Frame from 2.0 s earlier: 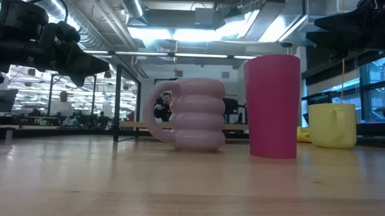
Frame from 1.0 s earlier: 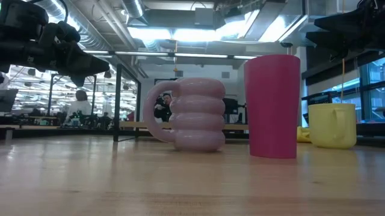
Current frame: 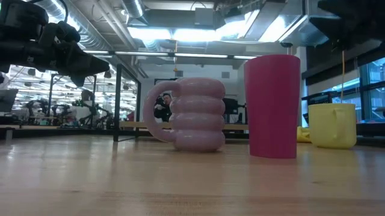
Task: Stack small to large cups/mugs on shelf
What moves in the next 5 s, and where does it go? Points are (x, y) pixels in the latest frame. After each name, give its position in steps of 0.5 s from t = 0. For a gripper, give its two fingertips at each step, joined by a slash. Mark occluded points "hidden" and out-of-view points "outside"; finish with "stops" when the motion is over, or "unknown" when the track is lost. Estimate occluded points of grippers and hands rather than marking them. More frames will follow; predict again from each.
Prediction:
robot's left gripper: (109, 69)/(108, 66) (109, 68)/(108, 66) (110, 67)/(109, 65) (110, 67)/(109, 65) (110, 64)/(110, 62) (111, 54)/(111, 52) (112, 55)/(111, 53) (112, 57)/(112, 55) (112, 56)/(112, 54) stops
robot's right gripper: (320, 1)/(312, 16) outside outside outside outside outside outside outside outside outside outside

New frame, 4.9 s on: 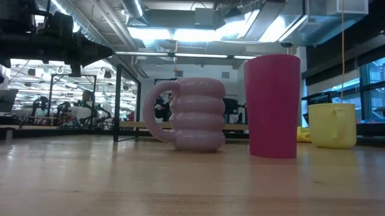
robot's right gripper: outside outside (275, 22)/(277, 28) (270, 35)/(274, 40) (266, 8)/(267, 17) outside outside outside outside outside outside

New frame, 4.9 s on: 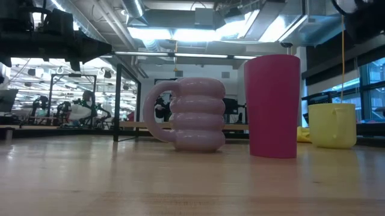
clear plastic cup: hidden hidden (249, 79) (250, 103) (255, 110) stops
robot's right gripper: outside (305, 47)/(305, 47) (249, 78)/(249, 78) (247, 100)/(247, 100) (252, 104)/(252, 104) (248, 97)/(248, 98) (252, 58)/(254, 60) (309, 58)/(313, 62) (340, 97)/(346, 100) (338, 110)/(344, 113) (336, 116)/(338, 117)

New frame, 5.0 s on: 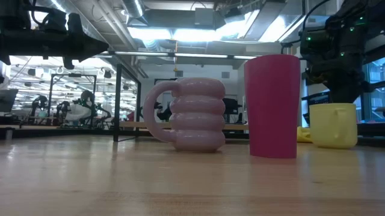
yellow mug: (333, 125) (326, 77) (287, 54) (229, 73) (218, 95) (222, 104) (224, 102) (222, 103) (223, 105) stops
robot's right gripper: (336, 116)/(338, 117) (333, 99)/(334, 99) (290, 43)/(290, 43) (219, 64)/(219, 64) (219, 88)/(219, 88) (224, 96)/(224, 96) (227, 95)/(227, 95) (222, 96)/(222, 96) (229, 98)/(229, 99) (226, 97)/(226, 97) (230, 98)/(231, 98)

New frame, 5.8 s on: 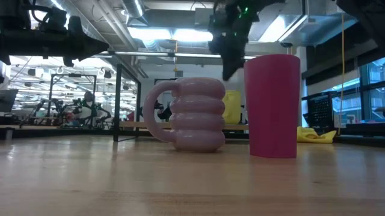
light pink bubble mug: (189, 115) (189, 115) (189, 115) (189, 115) (189, 115) (189, 115) (189, 115) (190, 113) (192, 111) (194, 84) (183, 78)
robot's left gripper: (108, 48)/(109, 47) (108, 48)/(109, 46) (107, 45)/(107, 42) (112, 3)/outside (156, 9)/(154, 7) (171, 29)/(165, 27) (180, 62)/(170, 63) (180, 77)/(170, 79) (179, 99)/(171, 101) (175, 78)/(173, 78) (171, 63)/(170, 62)
robot's right gripper: (223, 79)/(224, 80) (227, 17)/(226, 20) outside outside outside outside outside outside outside outside outside

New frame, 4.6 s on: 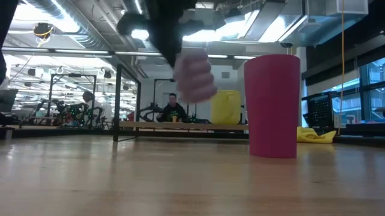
light pink bubble mug: (194, 77) (180, 79) (183, 87) (186, 95) (188, 102) (187, 103) (186, 103) (185, 103) (185, 102) (191, 102) (189, 102)
robot's left gripper: (177, 69)/(175, 69) (172, 68)/(171, 68) (182, 80)/(181, 80) (180, 84)/(179, 83) (181, 92)/(180, 92) (180, 93)/(179, 93) (183, 92)/(182, 92) (180, 92)/(179, 91) (180, 92)/(179, 92) (186, 90)/(184, 91) (185, 91)/(183, 90)

